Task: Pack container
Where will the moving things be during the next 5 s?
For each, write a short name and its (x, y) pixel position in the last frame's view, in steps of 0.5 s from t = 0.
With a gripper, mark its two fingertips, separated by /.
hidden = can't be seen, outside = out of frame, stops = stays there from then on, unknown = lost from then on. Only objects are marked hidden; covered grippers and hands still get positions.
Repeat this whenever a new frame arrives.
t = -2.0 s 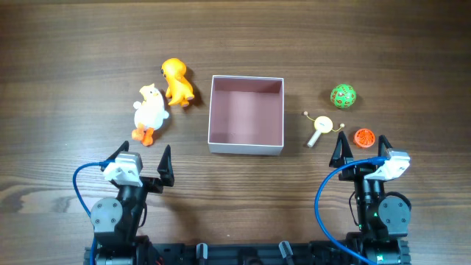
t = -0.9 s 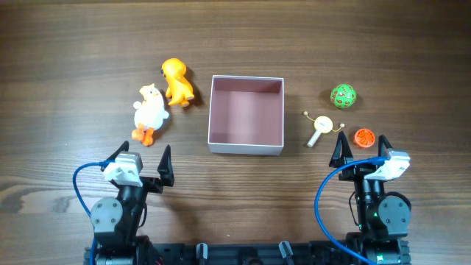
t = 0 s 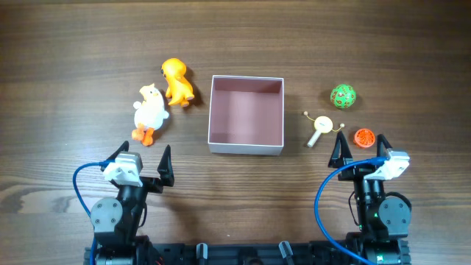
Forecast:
green patterned ball: (343, 96) (343, 96) hidden hidden hidden (340, 73) (275, 97) (255, 105) hidden hidden (260, 103)
right gripper: (340, 132)/(380, 134) (355, 106)/(397, 110) (344, 79)/(340, 107) (340, 82)/(339, 107) (341, 84)/(341, 107) (341, 67)/(340, 89) (272, 86)/(279, 109) (251, 96)/(259, 117) (253, 93)/(261, 114) (252, 91)/(261, 117) (318, 101)/(313, 134)

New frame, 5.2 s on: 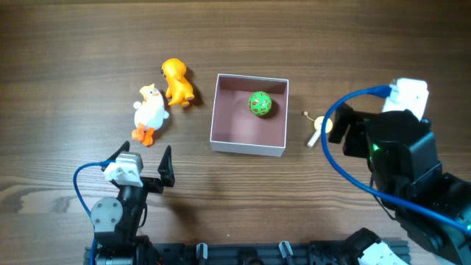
yellow rattle drum: (322, 128) hidden (322, 128) (322, 128) (322, 128) (322, 128) (323, 130) (321, 110) (278, 88) (225, 111) (224, 116)
right gripper: (344, 105)/(334, 141) (303, 118)/(305, 146) (325, 111)/(319, 136) (322, 123)/(315, 146) (319, 125)/(312, 145) (320, 122)/(312, 140) (323, 123)/(315, 139) (321, 106)/(317, 121) (278, 88)/(280, 102) (223, 111)/(229, 124) (226, 116)/(231, 129)

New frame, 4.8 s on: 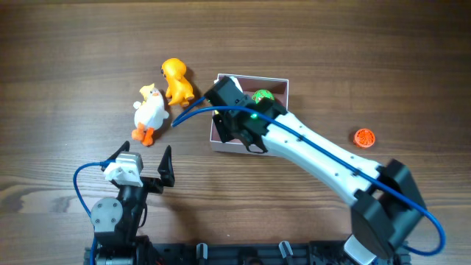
yellow rattle drum: (224, 116) hidden (235, 122) stops
orange lattice disc: (364, 138) (364, 138) (364, 138) (364, 138) (364, 138) (364, 138) (363, 139) (362, 139) (361, 138) (361, 138) (350, 111)
right gripper: (223, 115)/(228, 128) (232, 117)/(235, 131) (232, 112)/(235, 134) (344, 82)/(333, 108) (360, 86)/(348, 112) (350, 102)/(342, 125) (356, 112)/(348, 134) (362, 121)/(354, 143) (361, 120)/(354, 141) (365, 125)/(356, 143) (352, 99)/(347, 116)

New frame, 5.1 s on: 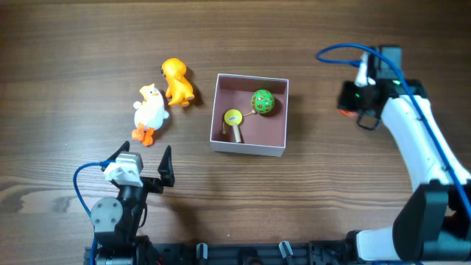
orange lattice disc: (348, 107) hidden (265, 127) stops
right gripper: (350, 95)/(346, 113) (265, 100)/(270, 120) (260, 115)/(266, 133) (269, 101)/(274, 126) (386, 54)/(373, 84) (408, 57)/(389, 88) stops

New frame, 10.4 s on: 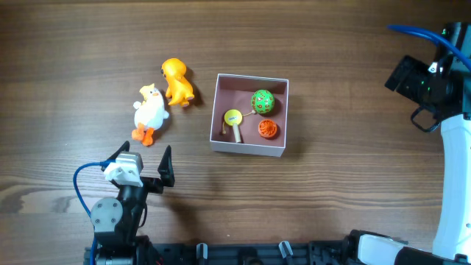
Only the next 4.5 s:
left gripper: (127, 141)/(169, 146) (127, 141)/(169, 146) (127, 141)/(169, 146) (127, 141)/(169, 146) (127, 141)/(169, 146) (127, 141)/(169, 146) (127, 141)/(169, 146) (131, 141)/(172, 147) (136, 140)/(177, 149) (140, 139)/(180, 150)

